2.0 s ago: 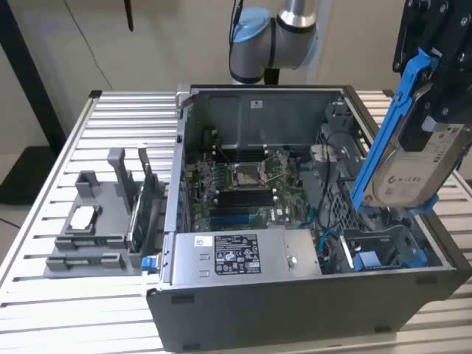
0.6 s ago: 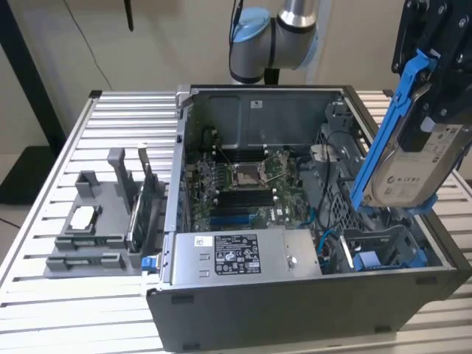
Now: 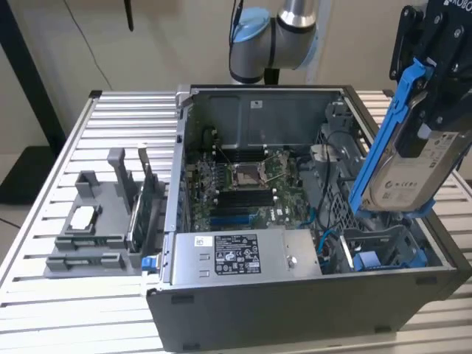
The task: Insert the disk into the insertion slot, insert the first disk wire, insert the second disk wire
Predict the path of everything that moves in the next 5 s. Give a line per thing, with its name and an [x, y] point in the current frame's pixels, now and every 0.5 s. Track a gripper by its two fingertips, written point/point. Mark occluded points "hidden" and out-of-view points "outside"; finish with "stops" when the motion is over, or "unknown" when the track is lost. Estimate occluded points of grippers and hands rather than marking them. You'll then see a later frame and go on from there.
hard disk in blue caddy: [419, 150] [417, 155] [415, 159] [413, 163] [412, 166] [410, 170] [408, 173] [408, 176] [412, 177] [412, 179] [410, 184]
black Robotiq gripper: [408, 155]/[402, 142] [406, 160]/[400, 147] [404, 164]/[398, 151] [403, 167]/[397, 155] [401, 170]/[396, 158] [400, 174]/[394, 162] [399, 178]/[393, 165] [398, 181]/[392, 168] [402, 181]/[396, 169] [403, 184]/[397, 171] [401, 188]/[395, 176]

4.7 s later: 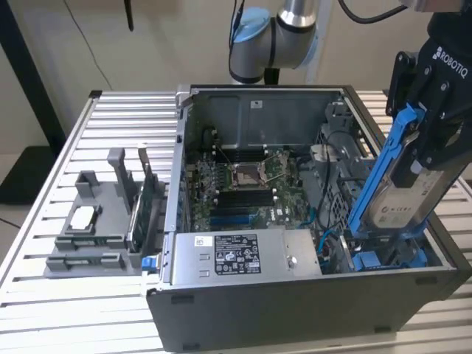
hard disk in blue caddy: [411, 181] [409, 186] [407, 191] [406, 195] [404, 199] [402, 202] [400, 205] [399, 207] [398, 209] stops
black Robotiq gripper: [402, 185]/[396, 173] [400, 190]/[394, 178] [398, 195]/[392, 183] [397, 200]/[391, 187] [395, 203]/[389, 191] [394, 207]/[388, 194] [392, 210]/[386, 197] [391, 212]/[385, 199] [390, 214]/[384, 201] stops

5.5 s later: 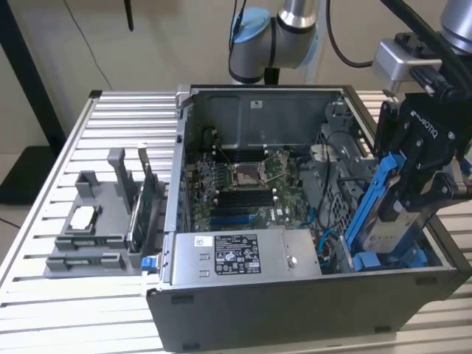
hard disk in blue caddy: [395, 215] [394, 217] [389, 224] [387, 227] [387, 227] [387, 227] [387, 226] [386, 226] [386, 226] [370, 255] [361, 269]
black Robotiq gripper: [387, 219]/[382, 206] [386, 221]/[381, 209] [386, 223]/[378, 205] [387, 224]/[376, 201] [389, 226]/[374, 198] [389, 226]/[374, 198] [387, 223]/[377, 204] [385, 221]/[380, 209] [385, 221]/[380, 209] [387, 224]/[375, 201] [389, 224]/[373, 196]

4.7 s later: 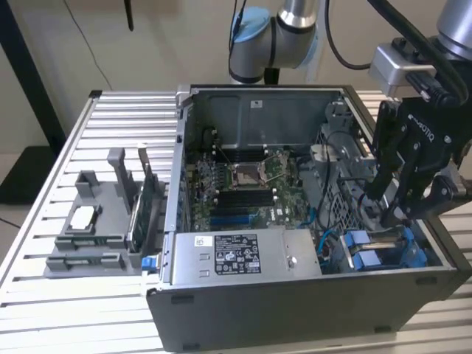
black Robotiq gripper: [389, 225]/[372, 197] [390, 224]/[373, 195] [389, 220]/[373, 192] [388, 213]/[372, 188] [386, 207]/[370, 183] [382, 200]/[368, 176] [381, 198]/[368, 174] [382, 198]/[369, 175] [380, 197]/[370, 179] [378, 196]/[371, 183] [375, 194]/[372, 186]

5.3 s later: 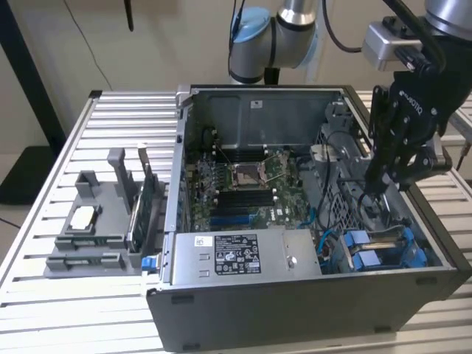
black Robotiq gripper: [374, 193]/[372, 189] [374, 190]/[372, 186] [373, 187]/[371, 183] [372, 184]/[370, 180] [372, 184]/[370, 180] [372, 185]/[371, 181] [375, 190]/[373, 186] [377, 195]/[376, 190] [380, 200]/[379, 195] [383, 204]/[381, 200] [387, 212]/[386, 207]

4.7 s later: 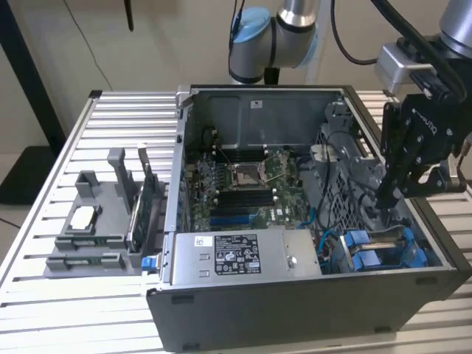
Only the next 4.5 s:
black Robotiq gripper: [384, 207]/[383, 203] [390, 215]/[388, 210] [394, 221]/[393, 216] [398, 225]/[396, 221] [398, 227]/[397, 223] [399, 229]/[398, 225] [396, 228]/[395, 223] [394, 226]/[392, 222] stops

